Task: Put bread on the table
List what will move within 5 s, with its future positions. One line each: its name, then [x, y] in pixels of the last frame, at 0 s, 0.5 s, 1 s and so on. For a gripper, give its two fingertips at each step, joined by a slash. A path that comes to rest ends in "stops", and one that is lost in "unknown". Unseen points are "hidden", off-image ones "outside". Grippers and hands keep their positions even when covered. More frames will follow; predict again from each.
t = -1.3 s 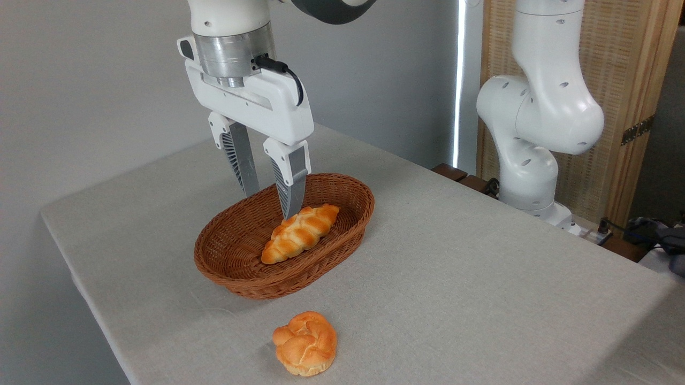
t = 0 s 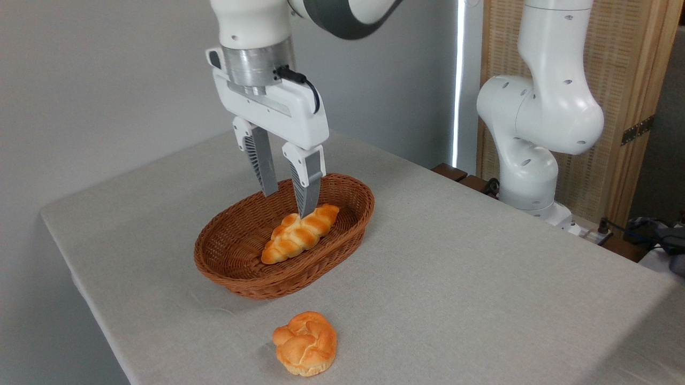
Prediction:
long braided bread: [300, 233] [300, 233] [300, 233] [300, 233] [300, 233] [300, 233] [300, 233] [300, 233] [291, 229] [287, 219] [308, 215]
robot gripper: [271, 195]/[306, 218] [276, 206]/[308, 229] [281, 216]/[311, 239] [286, 219]/[315, 242] [289, 221]/[316, 243] [291, 223]/[314, 241] [293, 225]/[312, 240] [293, 225]/[312, 240] [285, 219]/[302, 233] [281, 208]/[298, 221] [301, 202]/[320, 215]

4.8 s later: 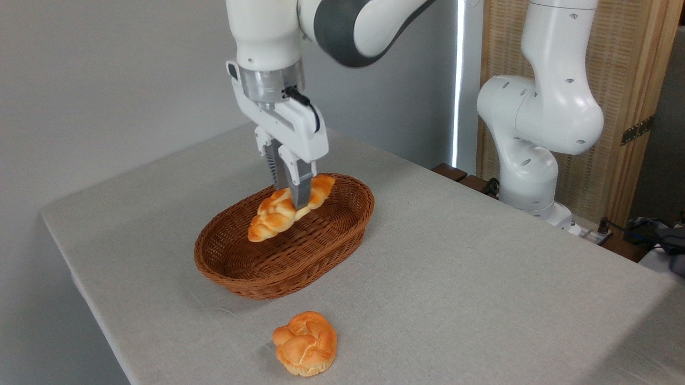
long braided bread: [289, 209] [336, 224] [384, 238] [405, 250] [425, 261] [431, 276] [436, 295] [438, 301] [441, 304] stops
robot gripper: [284, 196]/[301, 209] [327, 211]/[348, 225] [374, 226]/[393, 241] [391, 235]/[418, 251] [409, 244]/[443, 262] [410, 246]/[450, 266] [407, 245]/[451, 267] [360, 223]/[403, 247] [302, 195]/[343, 221] [257, 186]/[294, 212] [254, 188]/[293, 215]

